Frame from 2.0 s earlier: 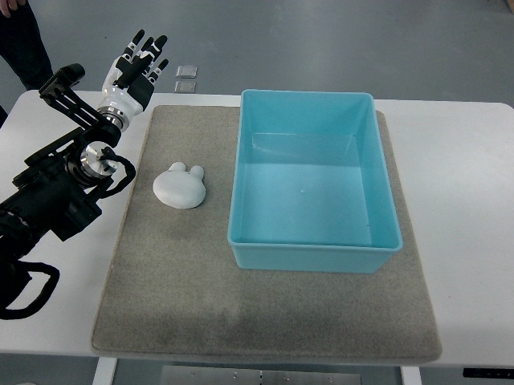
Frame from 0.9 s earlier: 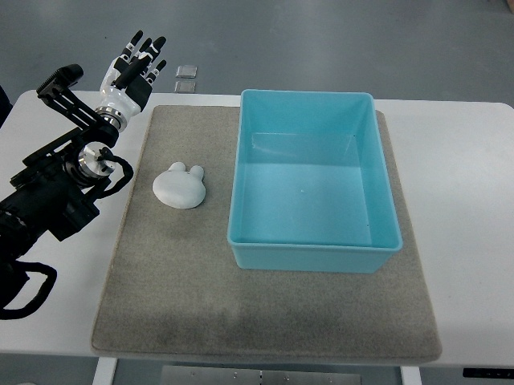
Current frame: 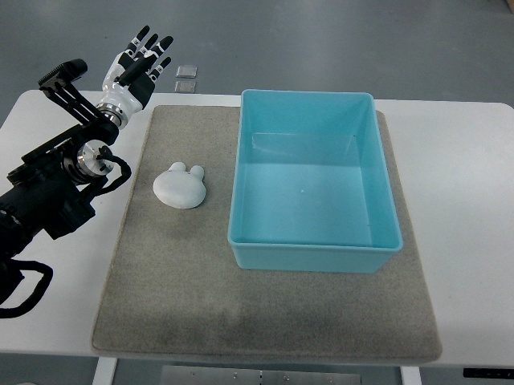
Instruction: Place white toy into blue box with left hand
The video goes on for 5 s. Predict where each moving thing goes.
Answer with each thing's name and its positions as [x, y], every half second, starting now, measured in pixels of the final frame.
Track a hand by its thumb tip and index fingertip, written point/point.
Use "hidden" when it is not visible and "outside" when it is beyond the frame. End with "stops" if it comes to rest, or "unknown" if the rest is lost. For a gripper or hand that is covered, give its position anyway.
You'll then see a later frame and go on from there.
white plush toy: [179, 187] [179, 187] [179, 187] [179, 187] [179, 187] [179, 187] [179, 187] [177, 186] [178, 168] [197, 127] [237, 128]
black and white robot hand: [170, 38]/[147, 27] [198, 61]/[175, 32] [209, 91]/[199, 40] [200, 127]/[210, 62] [190, 169]/[222, 108] [181, 187]/[217, 134] [171, 206]/[213, 160] [172, 203]/[198, 174] [177, 180]/[195, 158] [196, 139]/[213, 114] [236, 140]/[253, 115]

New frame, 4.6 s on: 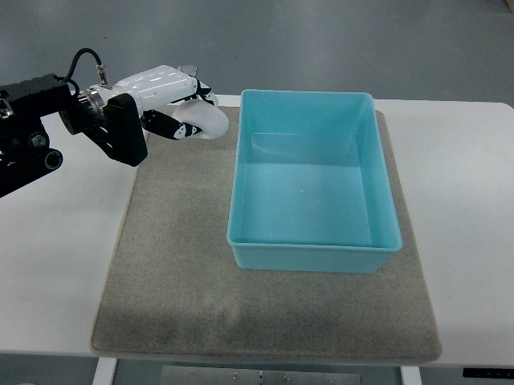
white plush toy: [201, 118] [245, 130] [277, 143] [291, 156] [284, 171] stops
black and white robot hand: [201, 131]/[217, 105] [245, 143]/[262, 117] [275, 156]/[297, 128] [283, 173]/[314, 136] [276, 162]/[312, 109] [250, 121]/[265, 58] [221, 77]/[210, 13] [196, 49]/[170, 17] [184, 33]/[156, 16] [182, 24]/[164, 10] [183, 28]/[166, 15]

